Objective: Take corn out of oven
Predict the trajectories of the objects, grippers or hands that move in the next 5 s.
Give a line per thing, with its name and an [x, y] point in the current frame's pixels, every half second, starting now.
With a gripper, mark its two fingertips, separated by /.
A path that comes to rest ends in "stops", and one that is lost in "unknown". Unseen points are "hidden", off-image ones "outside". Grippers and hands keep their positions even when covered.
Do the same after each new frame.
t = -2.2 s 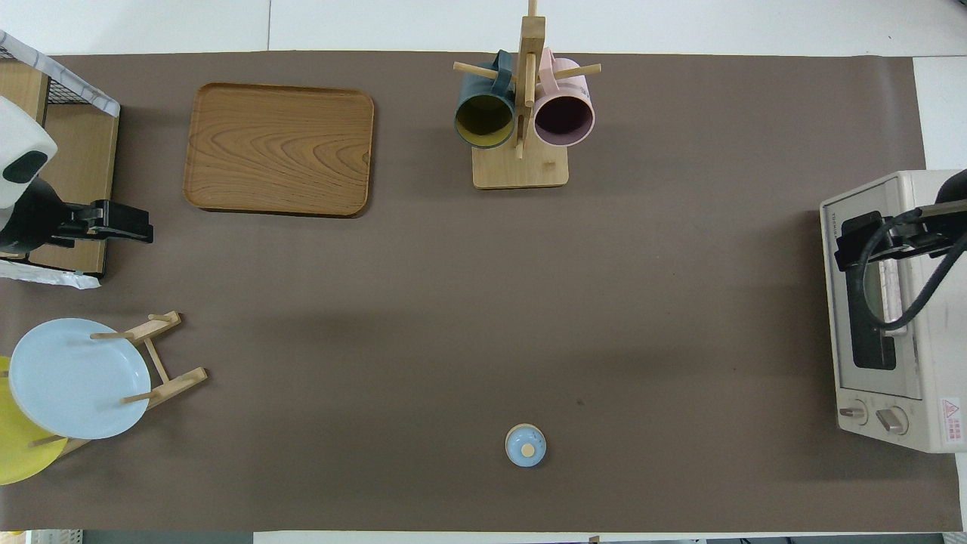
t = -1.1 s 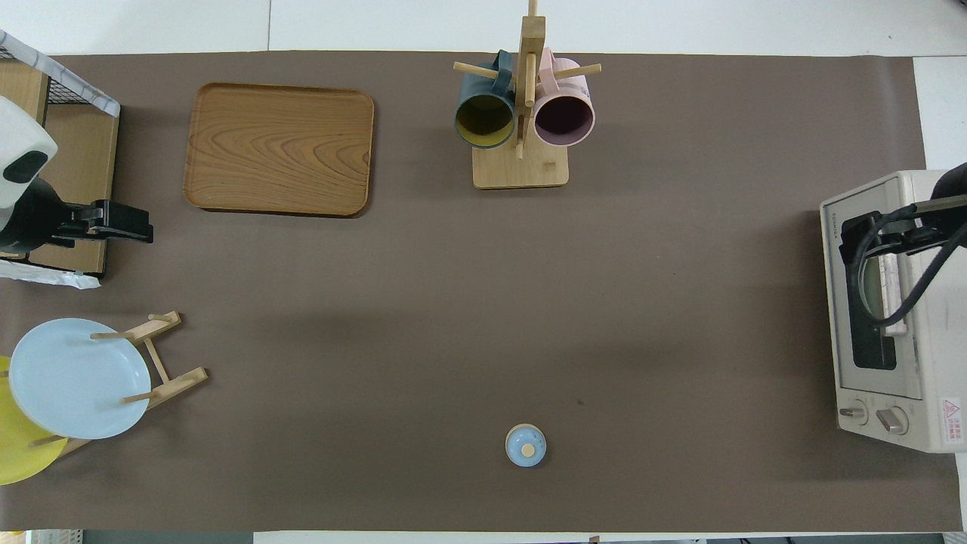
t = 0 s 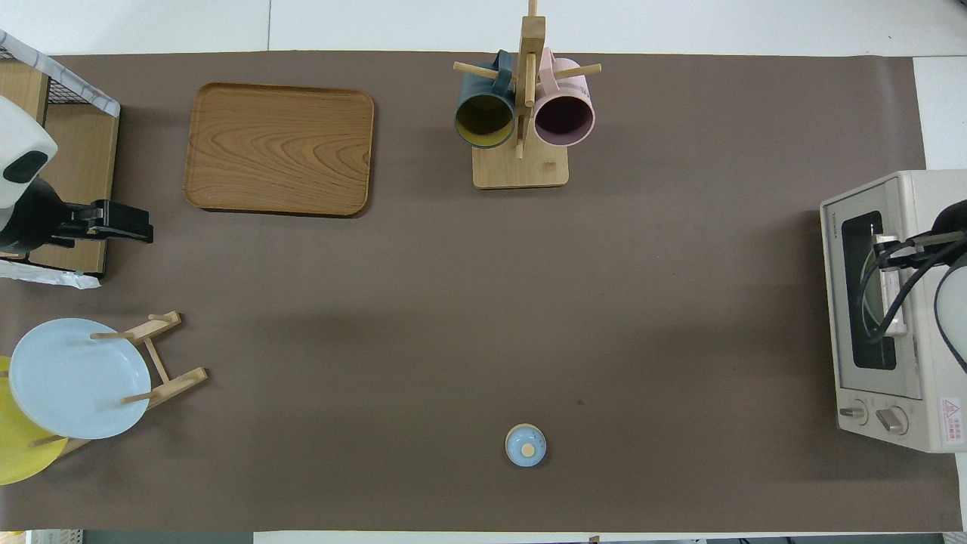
oven door with glass window: [872, 287] [872, 287] [872, 287] [867, 287] [849, 288] [828, 290] [808, 292] [792, 295] stops
light green plate: [911, 287] [911, 287] [911, 287] [910, 287] [904, 286] hidden hidden hidden hidden hidden [854, 281]
robot's right gripper: [886, 262]/[885, 262] [889, 274]/[888, 274] [890, 281]/[889, 281] [885, 282]/[884, 282] [851, 282]/[850, 282] [806, 282]/[806, 282] [772, 281]/[772, 281] [735, 282]/[735, 282] [725, 285]/[724, 285] [719, 285]/[718, 285] [763, 276]/[750, 276]

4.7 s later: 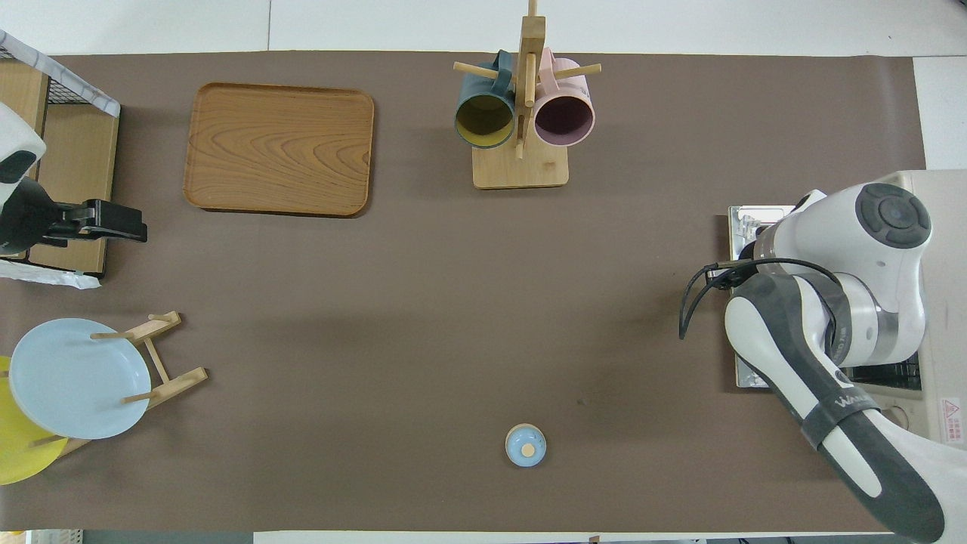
light green plate: hidden [854, 281] [854, 281] [853, 281] [844, 279] [812, 279] [682, 287] [566, 299] [499, 314] [493, 317] hidden
yellow corn cob: hidden hidden hidden [839, 286] hidden hidden hidden [584, 307] [514, 321] [509, 324] hidden
robot's left gripper: [136, 230]/[61, 236] [135, 230]/[60, 236] [135, 229]/[60, 235] [158, 228]/[86, 232] [183, 235]/[115, 233] [183, 235]/[115, 233] [179, 230]/[110, 228] [170, 227]/[101, 226] [162, 227]/[95, 223] [163, 227]/[97, 223] [170, 225]/[103, 219]
robot's right gripper: [721, 284]/[720, 284] [796, 278]/[773, 277] [806, 296]/[784, 294] [813, 305]/[792, 304] [810, 303]/[807, 303] [771, 292]/[770, 292] [635, 298]/[634, 298] [485, 301]/[483, 301] [436, 315]/[435, 315] [438, 313]/[436, 313] [451, 283]/[421, 277]

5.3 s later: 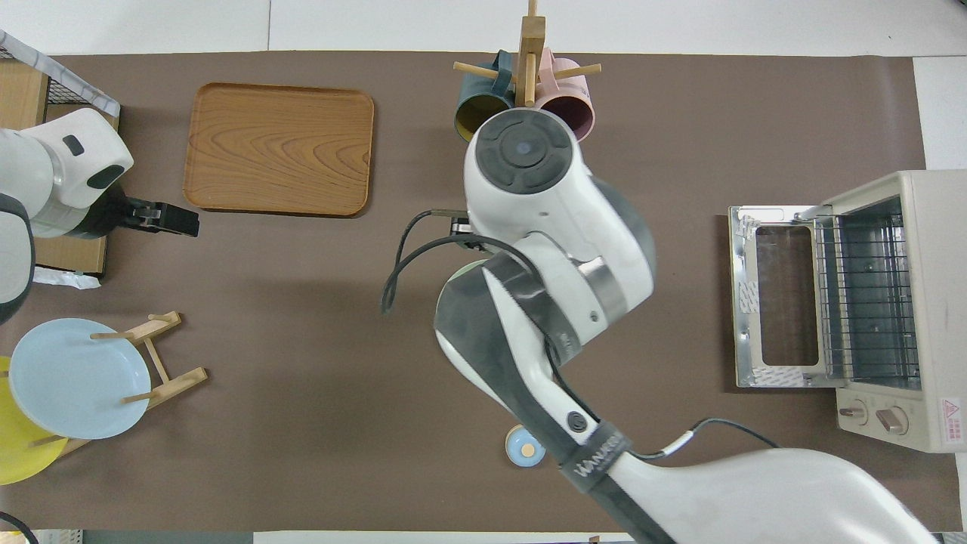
yellow corn cob: hidden [508, 322] [508, 322] [508, 322] [508, 322] [508, 322] [508, 322] [508, 322] [487, 305] [370, 236] [292, 182]
robot's left gripper: [192, 225]/[126, 218] [299, 234]/[239, 224] [433, 263]/[376, 250] [518, 306]/[466, 283] [534, 312]/[484, 289] [534, 320]/[486, 297] [534, 323]/[486, 300] [524, 317]/[496, 304] [512, 297]/[482, 286] [390, 220]/[355, 218] [310, 168]/[278, 172]
robot's right gripper: [525, 254]/[491, 250] [702, 243]/[655, 238] [813, 235]/[738, 232] [839, 232]/[759, 234] [873, 251]/[790, 258] [870, 259]/[788, 266] [826, 267]/[761, 273] [726, 324]/[722, 324] [706, 333]/[705, 333] [718, 342]/[718, 342] [726, 343]/[725, 343]

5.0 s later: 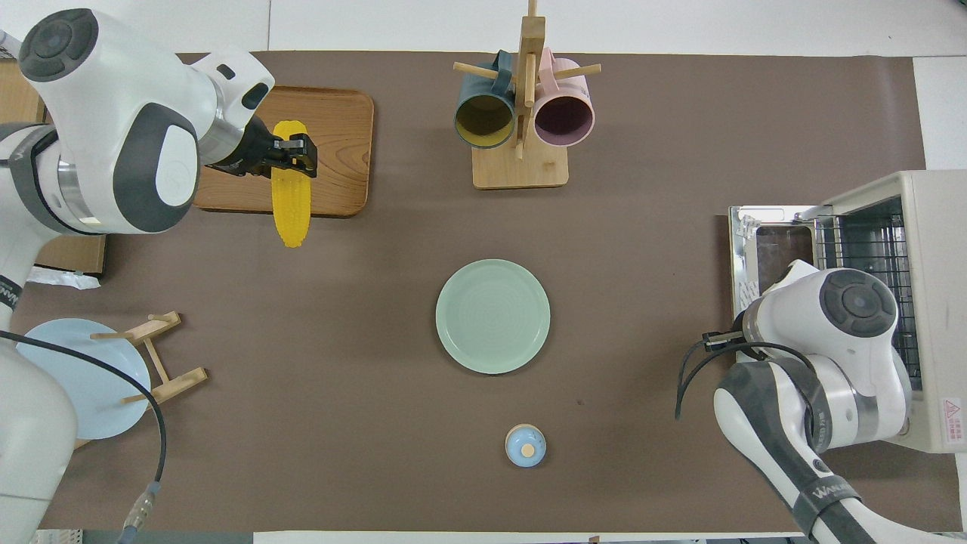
oven door with glass window: [784, 296] [812, 292] [847, 289] [870, 287] stops
yellow corn cob: [292, 183] [282, 151] [277, 138] stops
robot's left gripper: [311, 169]/[278, 172] [295, 135]/[266, 140] [289, 122]/[259, 126] [291, 124]/[262, 128] [291, 125]/[262, 127] [299, 123]/[248, 126] [269, 121]/[213, 125] [210, 152]/[144, 156] [143, 190]/[64, 194] [110, 257]/[28, 263] [130, 252]/[50, 256]
robot's right gripper: [726, 343]/[725, 343] [775, 312]/[775, 312] [836, 300]/[835, 300] [883, 296]/[882, 296] [891, 293]/[890, 293] [899, 289]/[898, 289] [889, 280]/[877, 285] [907, 268]/[838, 292] [904, 256]/[828, 274] [904, 267]/[827, 281] [907, 268]/[828, 281]

